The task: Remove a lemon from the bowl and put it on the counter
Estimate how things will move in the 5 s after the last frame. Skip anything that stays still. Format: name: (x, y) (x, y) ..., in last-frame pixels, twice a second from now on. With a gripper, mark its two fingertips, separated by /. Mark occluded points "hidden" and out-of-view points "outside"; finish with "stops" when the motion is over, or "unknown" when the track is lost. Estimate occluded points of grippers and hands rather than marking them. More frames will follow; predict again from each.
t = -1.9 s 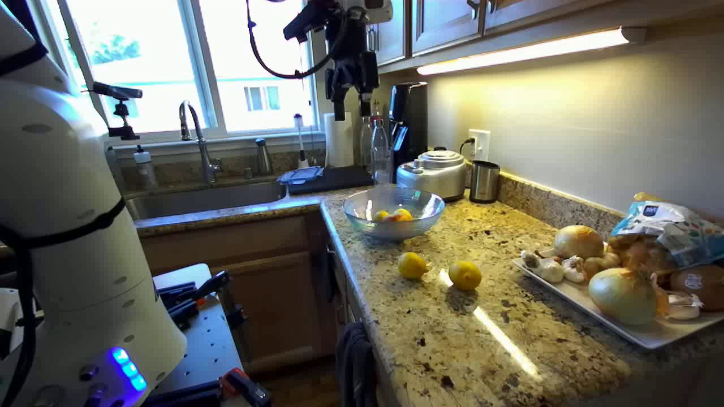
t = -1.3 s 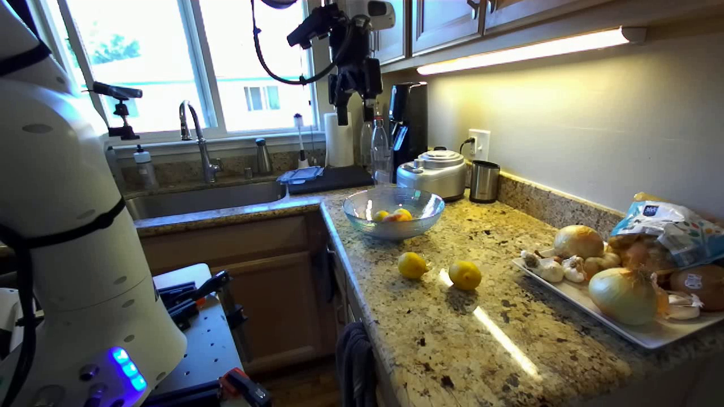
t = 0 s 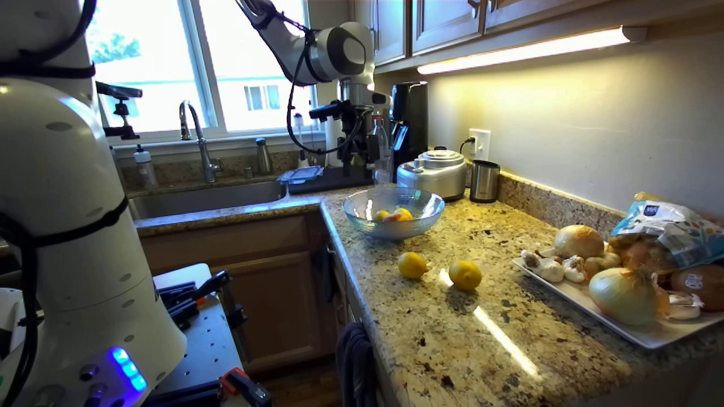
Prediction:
gripper: (368, 178)/(349, 176) (367, 183)/(351, 177) (374, 192)/(366, 180) (367, 204)/(367, 191) (368, 211)/(376, 200) (371, 218)/(382, 208) (370, 221)/(380, 212) (369, 223)/(380, 214) (369, 226)/(379, 217) (372, 224)/(378, 218) (374, 220)/(378, 214)

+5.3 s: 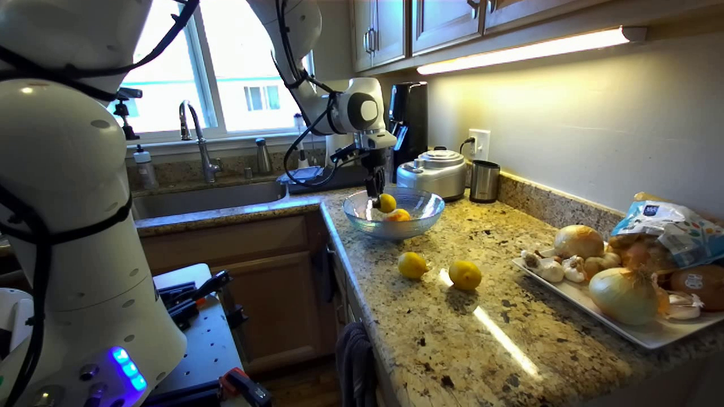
yellow lemon: (386, 203) (399, 185) (417, 183) (424, 204) (424, 236) (420, 257) (414, 272) (414, 274) (417, 277) stops
gripper: (378, 206)/(380, 201) (388, 188)/(391, 183) (405, 184)/(410, 178) (419, 208)/(428, 200) (413, 239)/(425, 231) (403, 262)/(417, 252) (400, 273)/(414, 264) (400, 275)/(414, 265) (404, 277)/(418, 268) (406, 280)/(422, 269) (399, 277)/(426, 258)

